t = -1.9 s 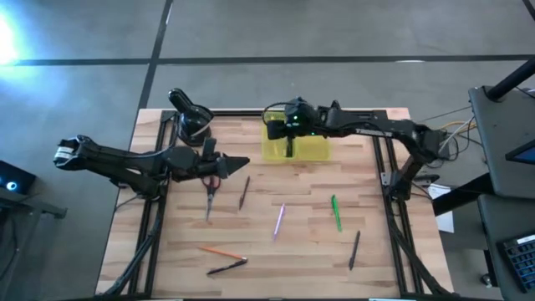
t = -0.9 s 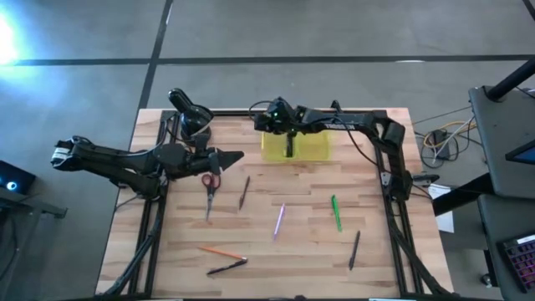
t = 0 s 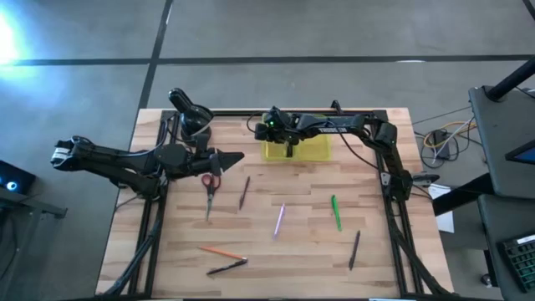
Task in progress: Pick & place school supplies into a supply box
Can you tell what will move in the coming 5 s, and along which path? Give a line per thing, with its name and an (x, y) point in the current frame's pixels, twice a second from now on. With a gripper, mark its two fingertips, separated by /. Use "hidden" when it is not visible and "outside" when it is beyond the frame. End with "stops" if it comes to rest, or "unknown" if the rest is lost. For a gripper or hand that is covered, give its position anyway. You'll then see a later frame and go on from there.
robot's left gripper: (242, 154)/(244, 155) (242, 154)/(244, 155) (242, 154)/(244, 155) (242, 154)/(244, 155) (242, 156)/(244, 157) (242, 162)/(244, 163) (237, 168)/(239, 171) (231, 171)/(233, 175) (226, 178)/(228, 182) (228, 177)/(231, 181) (230, 175)/(232, 179)
robot's right gripper: (266, 137)/(268, 138) (261, 138)/(268, 140) (245, 135)/(251, 136) (233, 130)/(237, 129) (230, 136)/(234, 134) (246, 144)/(251, 142) (289, 161)/(293, 158) (318, 175)/(322, 174) (328, 198)/(330, 195) (340, 218)/(341, 213) (343, 224)/(346, 221)

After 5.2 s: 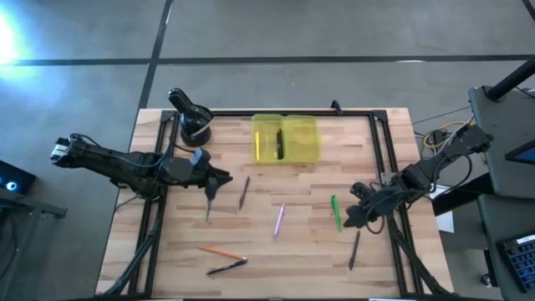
dark gray pen: (354, 250) (354, 250) (354, 250) (354, 250) hidden hidden hidden hidden (322, 188) (308, 166) (294, 147)
robot's right gripper: (344, 226)/(348, 225) (358, 235)/(366, 234) (349, 245)/(358, 245) (350, 251)/(357, 252) (353, 253)/(360, 252) (356, 253)/(357, 253) (362, 243)/(363, 243) (345, 216)/(346, 216) (321, 191)/(321, 191) (307, 167)/(307, 167) (289, 156)/(289, 156)

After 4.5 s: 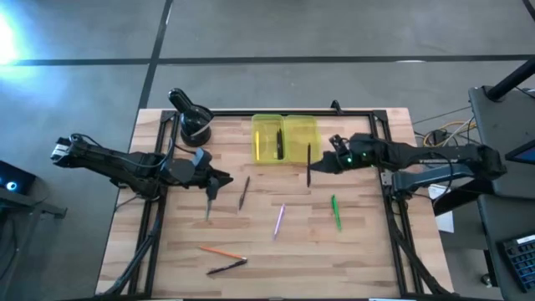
dark gray pen: (308, 166) (294, 147) (280, 131) (275, 133) (275, 137) (276, 141) stops
robot's left gripper: (230, 176)/(233, 179) (229, 167)/(232, 171) (228, 162)/(232, 166) (228, 162)/(232, 166) (227, 159)/(231, 163) (228, 160)/(231, 163) (228, 160)/(231, 163) (228, 160)/(231, 163) (228, 160)/(232, 164) (228, 172)/(231, 176) (224, 205)/(224, 211)
robot's right gripper: (307, 167)/(307, 167) (289, 156)/(289, 156) (277, 134)/(278, 134) (275, 134)/(276, 134) (274, 138)/(275, 138) (274, 143)/(274, 143) (274, 144)/(275, 144) (275, 147)/(277, 147) (273, 145)/(277, 145) (278, 135)/(282, 134) (288, 150)/(290, 147)

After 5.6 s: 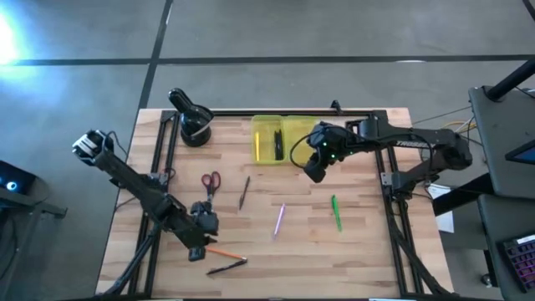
orange pencil: (222, 253) (222, 253) (222, 253) (222, 253) (223, 251) (219, 242) (217, 239) stops
robot's left gripper: (216, 237)/(216, 242) (217, 245)/(216, 250) (218, 249)/(217, 254) (216, 248)/(215, 252) (213, 249)/(213, 249) (210, 237)/(210, 238) (219, 223)/(219, 223) (213, 234)/(213, 234) (206, 235)/(206, 242) stops

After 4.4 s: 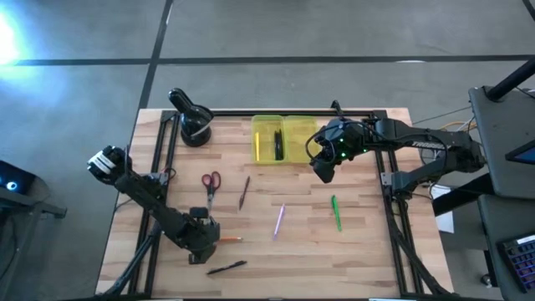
orange pencil: (217, 239) (218, 238) (220, 236) (234, 220) (252, 199) (270, 179) (273, 172) (273, 170) (273, 169) (274, 168) (282, 161)
robot's left gripper: (204, 239)/(204, 240) (205, 239)/(205, 240) (207, 240)/(207, 240) (216, 224)/(216, 224) (247, 191)/(247, 191) (264, 192)/(264, 192) (269, 184)/(269, 184) (268, 181)/(268, 181) (268, 180)/(268, 180) (269, 176)/(269, 176) (268, 160)/(268, 160)
robot's right gripper: (310, 164)/(311, 162) (310, 164)/(311, 162) (309, 164)/(311, 162) (300, 168)/(300, 166) (290, 170)/(288, 166) (287, 172)/(285, 166) (285, 174)/(280, 167) (277, 172)/(272, 166) (269, 167)/(267, 165) (269, 166)/(268, 165) (277, 159)/(276, 159)

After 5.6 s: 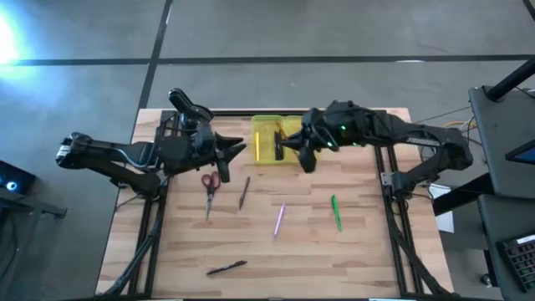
orange pencil: (288, 141) (278, 122) (275, 126) (268, 135) (264, 139) (265, 141) (270, 141) stops
robot's left gripper: (244, 140)/(246, 144) (230, 137)/(233, 141) (228, 134)/(231, 139) (227, 133)/(231, 138) (226, 130)/(229, 135) (226, 130)/(229, 135) (226, 130)/(229, 135) (226, 133)/(230, 138) (232, 186)/(233, 192) (227, 236)/(228, 241) (227, 266)/(227, 271)
robot's right gripper: (283, 142)/(284, 141) (272, 119)/(273, 119) (277, 128)/(278, 128) (263, 132)/(264, 132) (261, 138)/(262, 138) (260, 141)/(262, 141) (258, 139)/(263, 139) (267, 130)/(271, 129) (296, 144)/(299, 143) (320, 153)/(323, 152) (325, 154)/(327, 153)

